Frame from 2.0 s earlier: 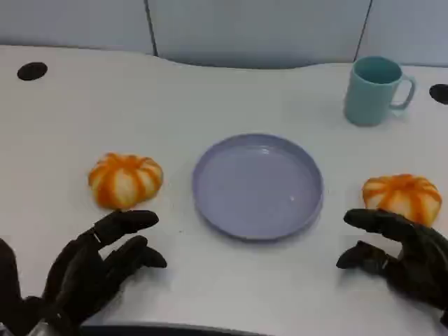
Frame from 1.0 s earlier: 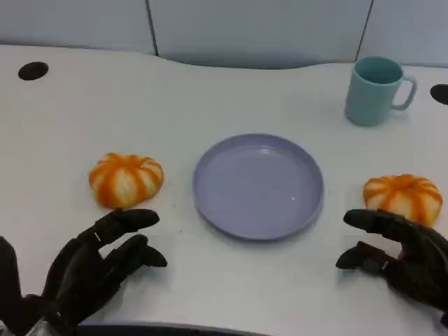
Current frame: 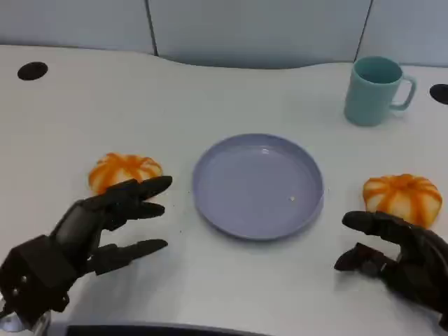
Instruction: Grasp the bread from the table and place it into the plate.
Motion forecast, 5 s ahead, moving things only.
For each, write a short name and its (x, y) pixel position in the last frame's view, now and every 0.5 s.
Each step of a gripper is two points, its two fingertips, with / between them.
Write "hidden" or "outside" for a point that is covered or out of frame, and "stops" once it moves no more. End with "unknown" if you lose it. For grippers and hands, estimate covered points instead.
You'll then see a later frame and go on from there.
left gripper: (165, 244)/(170, 180) (157, 232)/(168, 160) (143, 210)/(158, 135) (133, 194)/(151, 121) (128, 192)/(146, 125) (120, 195)/(141, 134) (122, 195)/(143, 136) (127, 201)/(145, 150) (130, 205)/(146, 160) (127, 207)/(141, 161) (128, 208)/(141, 164)

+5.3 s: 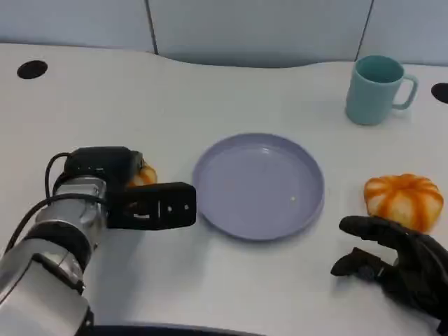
orange striped bread roll: (122, 183) (123, 185) (124, 186) (129, 186) (138, 174) (149, 150) (161, 126) (189, 126) (219, 136) (243, 149) (261, 162)
left gripper: (128, 209)/(141, 165) (129, 209)/(142, 169) (130, 209)/(143, 171) (133, 208)/(146, 172) (140, 196)/(153, 162) (149, 172)/(163, 139) (159, 149)/(174, 116) (186, 149)/(202, 117) (215, 158)/(233, 127) (238, 172)/(258, 140) (253, 184)/(277, 154)
right gripper: (333, 272)/(342, 225) (334, 273)/(342, 226) (334, 275)/(342, 227) (333, 275)/(342, 228) (332, 273)/(341, 226) (332, 271)/(341, 224) (332, 269)/(340, 222) (329, 267)/(338, 221) (326, 265)/(335, 219) (324, 267)/(331, 219) (320, 271)/(325, 221)

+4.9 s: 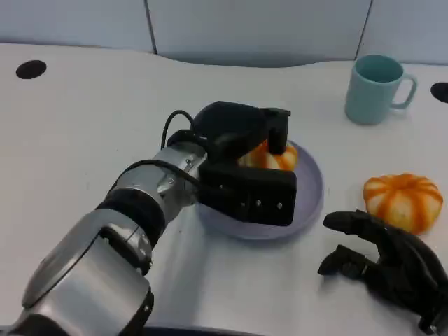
orange striped bread roll: (261, 160) (260, 169) (251, 183) (240, 192) stops
left gripper: (253, 183)/(277, 152) (252, 189)/(277, 161) (245, 196)/(273, 162) (246, 192)/(271, 150) (253, 175)/(271, 136) (258, 149)/(270, 99) (230, 141)/(242, 88) (209, 138)/(217, 88) (198, 143)/(196, 102) (189, 158)/(171, 111) (178, 189)/(158, 142)

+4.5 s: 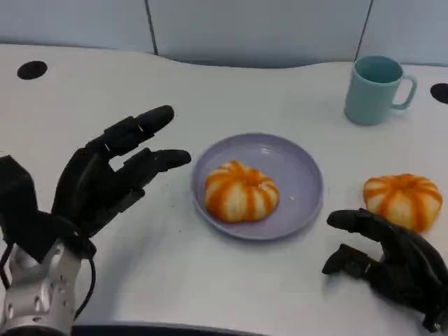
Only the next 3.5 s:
left gripper: (189, 158)/(171, 111) (178, 189)/(158, 142) (169, 223)/(150, 174) (165, 252)/(148, 203) (163, 266)/(146, 218) (161, 268)/(144, 221) (159, 271)/(141, 224) (158, 272)/(140, 226)
right gripper: (324, 271)/(329, 220) (325, 273)/(329, 221) (325, 274)/(329, 222) (328, 275)/(331, 223) (331, 275)/(335, 224) (333, 274)/(337, 222) (335, 272)/(340, 221) (337, 272)/(342, 220)

